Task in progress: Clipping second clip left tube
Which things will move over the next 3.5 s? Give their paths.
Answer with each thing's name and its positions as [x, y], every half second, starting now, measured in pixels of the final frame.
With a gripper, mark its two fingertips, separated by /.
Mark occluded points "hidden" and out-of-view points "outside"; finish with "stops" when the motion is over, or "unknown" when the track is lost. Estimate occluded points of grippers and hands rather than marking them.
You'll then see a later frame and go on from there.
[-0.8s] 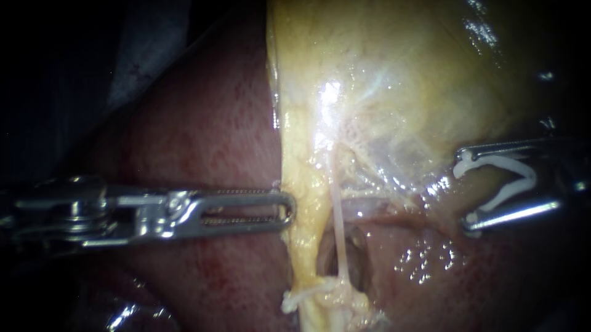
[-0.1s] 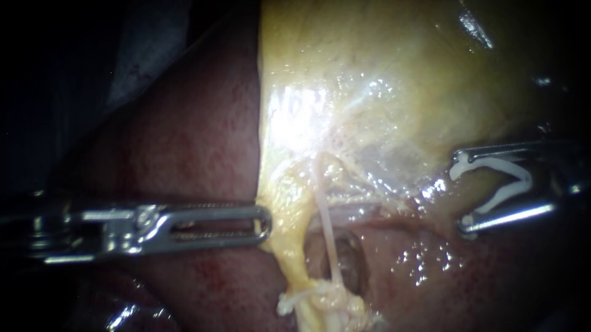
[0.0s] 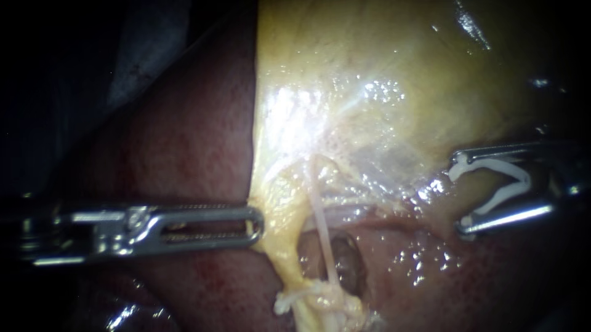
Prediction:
white surgical clip: [493, 189] [456, 220] [374, 261] [340, 269] [330, 266] [305, 282] [292, 286] [283, 287]
right gripper: [452, 157]/[459, 233] [416, 183]/[422, 264] [337, 227]/[339, 304] [306, 238]/[305, 308] [300, 237]/[296, 303] [276, 258]/[275, 315] [262, 271]/[262, 310] [253, 280]/[252, 300]

